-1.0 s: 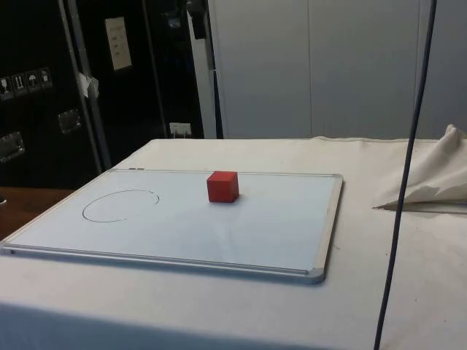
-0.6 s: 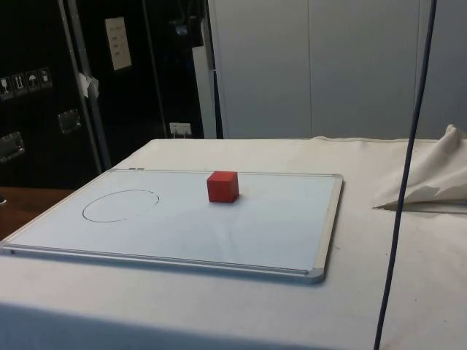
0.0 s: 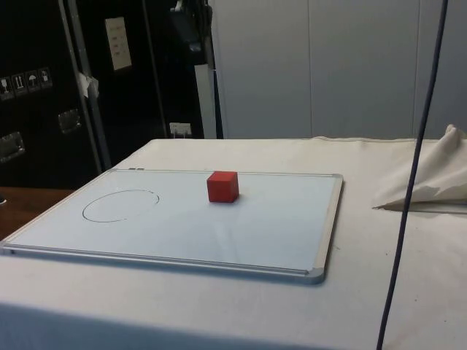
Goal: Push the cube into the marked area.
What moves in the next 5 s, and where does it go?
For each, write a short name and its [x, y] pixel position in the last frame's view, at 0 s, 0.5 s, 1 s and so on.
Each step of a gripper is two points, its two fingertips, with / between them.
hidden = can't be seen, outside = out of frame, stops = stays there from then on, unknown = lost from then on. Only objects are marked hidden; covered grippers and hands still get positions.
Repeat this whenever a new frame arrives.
red cube: [223, 187] [223, 187] [223, 187] [223, 187] [223, 187] [223, 187] [221, 187] [216, 187] [208, 188] [200, 190] [178, 190]
black robot gripper: [200, 63]/[201, 62] [218, 90]/[219, 89] [237, 119]/[238, 117] [242, 144]/[243, 143] [246, 160]/[247, 158] [250, 175]/[250, 173] [243, 178]/[244, 176] [233, 180]/[234, 178] [226, 184]/[227, 181] [218, 188]/[219, 186] [196, 193]/[197, 191]

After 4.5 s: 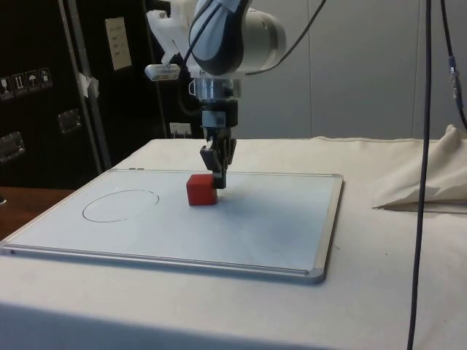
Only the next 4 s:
red cube: [201, 190] [180, 190] [158, 190] [145, 189] [122, 190] [116, 190] stops
black robot gripper: [219, 187]/[220, 185] [197, 192]/[199, 190] [176, 198]/[177, 195] [163, 192]/[165, 190] [141, 192]/[142, 190] [134, 191]/[136, 189] [124, 178]/[126, 176] [114, 157]/[116, 155] [105, 136]/[107, 134]

